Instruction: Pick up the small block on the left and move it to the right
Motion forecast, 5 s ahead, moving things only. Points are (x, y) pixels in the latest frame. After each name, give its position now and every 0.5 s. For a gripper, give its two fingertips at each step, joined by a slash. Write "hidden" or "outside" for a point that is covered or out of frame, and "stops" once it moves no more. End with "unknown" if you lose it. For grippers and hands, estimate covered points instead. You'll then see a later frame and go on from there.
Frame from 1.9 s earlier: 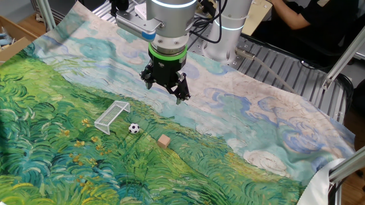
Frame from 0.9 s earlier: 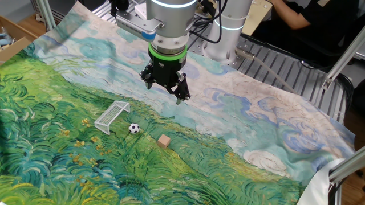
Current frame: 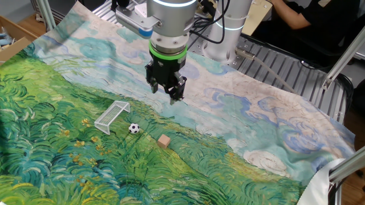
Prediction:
gripper: (171, 101)/(159, 92) (165, 97)/(164, 97) (168, 100)/(168, 100) (173, 108)/(173, 108) (173, 110)/(173, 110) (171, 114)/(171, 114) (169, 117)/(169, 117) (168, 119)/(168, 119) (166, 125)/(166, 125) (166, 131)/(166, 131) (166, 134)/(166, 134)

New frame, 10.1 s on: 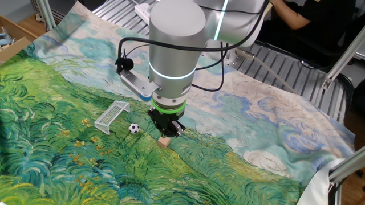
gripper: (165, 135)/(165, 135) (167, 141)/(164, 139) (167, 140)/(162, 137) (169, 142)/(160, 135) (168, 142)/(159, 135) (170, 143)/(161, 135) (170, 145)/(161, 138) (169, 145)/(161, 138) (168, 144)/(162, 139) (168, 144)/(162, 139) (169, 141)/(163, 135)

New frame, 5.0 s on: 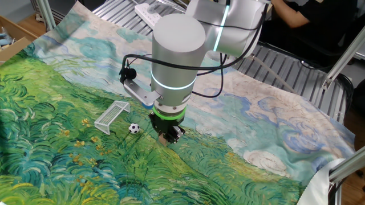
small wooden block: (164, 139) (169, 137) (175, 138) (183, 142) (189, 146) (189, 150) stops
gripper: (169, 140)/(163, 135) (173, 138)/(167, 133) (180, 142)/(174, 136) (190, 146)/(185, 140) (194, 148)/(188, 142) (192, 153)/(187, 147) (192, 153)/(187, 147) (193, 154)/(186, 146) (196, 155)/(184, 141) (199, 143)/(186, 130) (198, 137)/(186, 124)

